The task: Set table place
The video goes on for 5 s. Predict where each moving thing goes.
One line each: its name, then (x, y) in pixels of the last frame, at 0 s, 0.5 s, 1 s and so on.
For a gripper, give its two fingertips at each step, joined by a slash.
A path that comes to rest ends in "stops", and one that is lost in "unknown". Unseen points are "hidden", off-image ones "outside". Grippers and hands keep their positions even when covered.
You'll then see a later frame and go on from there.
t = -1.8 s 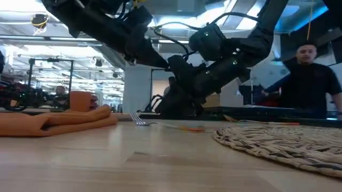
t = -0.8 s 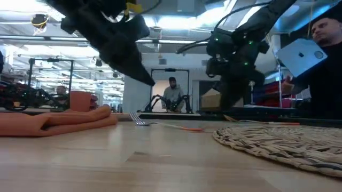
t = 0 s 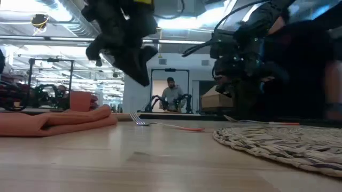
fork with orange handle: (167, 125) (167, 125) (167, 125) (167, 125) (165, 124) (161, 121) (145, 96) (79, 88) (57, 92) (49, 98) (41, 103)
left gripper: (148, 85)/(145, 85) (154, 103)/(148, 102) (156, 118)/(148, 115) (152, 124)/(152, 122) (150, 126)/(154, 124) (146, 118)/(148, 117) (131, 91)/(135, 90) (78, 77)/(82, 76) (62, 82)/(66, 81) (59, 91)/(62, 89) (55, 100)/(57, 98)

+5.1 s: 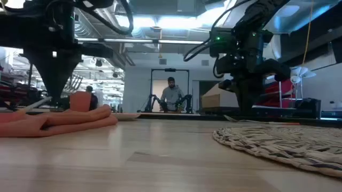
fork with orange handle: (39, 104) (43, 110) (45, 114) (43, 115) (41, 115) (42, 115) (42, 115) (43, 115) (50, 115) stops
left gripper: (55, 102)/(56, 100) (57, 110)/(59, 108) (59, 116)/(62, 114) (57, 117)/(60, 115) (55, 117)/(58, 115) (54, 117)/(58, 116) (54, 117)/(58, 116) (56, 117)/(59, 116) (64, 116)/(68, 115) (58, 116)/(72, 115) (69, 111)/(77, 109)

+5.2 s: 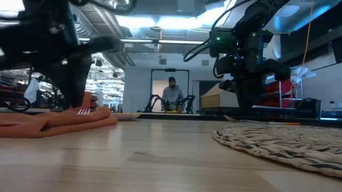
fork with orange handle: (50, 116) (50, 116) (49, 116) (46, 116) (44, 116) (42, 116) (42, 116) (42, 116) (45, 116) stops
left gripper: (73, 109)/(79, 107) (65, 112)/(70, 111) (62, 117)/(67, 116) (58, 117)/(63, 116) (53, 117)/(58, 115) (53, 113)/(58, 111) (61, 107)/(64, 107) (55, 110)/(59, 109) (65, 115)/(68, 114) (89, 97)/(92, 96) (139, 84)/(141, 82)
right gripper: (244, 114)/(247, 114) (244, 114)/(247, 114) (244, 114)/(247, 114) (244, 114)/(247, 114) (244, 114)/(247, 114) (244, 114)/(247, 114) (245, 114)/(248, 114) (246, 114)/(250, 114) (246, 114)/(250, 114) (246, 113)/(250, 113) (246, 94)/(249, 93)

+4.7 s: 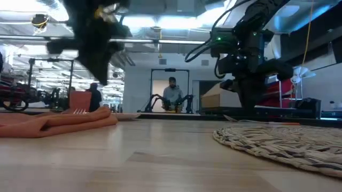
round woven placemat: (310, 145) (310, 145) (310, 145) (310, 145) (308, 145) (295, 146) (274, 148) (261, 149) (256, 149) (243, 147) (222, 145)
left gripper: (104, 85)/(106, 84) (162, 83)/(165, 81) (185, 97)/(187, 94) (215, 107)/(217, 104) (226, 127)/(230, 124) (208, 127)/(211, 124) (192, 113)/(195, 110) (187, 110)/(189, 108) (186, 123)/(188, 121) (166, 128)/(169, 126) (146, 127)/(150, 125)
right gripper: (246, 113)/(250, 113) (246, 81)/(249, 80) (251, 75)/(254, 75) (254, 73)/(257, 73) (257, 75)/(260, 74) (260, 76)/(263, 76) (263, 77)/(266, 77) (265, 78)/(268, 78) (267, 79)/(270, 78) (270, 79)/(273, 79) (271, 80)/(275, 79)

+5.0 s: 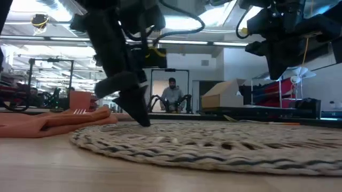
round woven placemat: (222, 145) (212, 143) stops
left gripper: (146, 127)/(150, 125) (151, 100)/(153, 98) (182, 65)/(184, 62) (189, 61)/(191, 57) (180, 70)/(181, 66) (180, 69)/(182, 65) (179, 70)/(181, 66) (179, 71)/(180, 68) (178, 70)/(180, 67) (178, 68)/(180, 65) (178, 65)/(180, 62)
right gripper: (271, 80)/(275, 79) (267, 79)/(270, 79) (260, 85)/(262, 84) (269, 97)/(272, 97) (279, 113)/(282, 112) (280, 115)/(284, 115) (276, 119)/(279, 119) (272, 123)/(275, 123) (268, 124)/(271, 124) (258, 124)/(262, 124) (247, 124)/(250, 124)

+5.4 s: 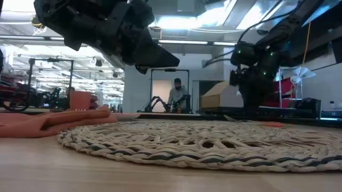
knife with orange handle: (254, 122) (252, 122) (252, 123) (251, 123) (249, 123) (247, 123) (245, 123) (244, 123) (243, 123) stops
right gripper: (248, 119)/(252, 119) (262, 115)/(266, 115) (268, 122)/(271, 122) (268, 124)/(271, 124) (265, 124)/(269, 124) (259, 124)/(263, 124) (256, 125)/(260, 124) (255, 125)/(259, 125) (252, 125)/(257, 125) (250, 124)/(255, 124) (248, 124)/(253, 124)

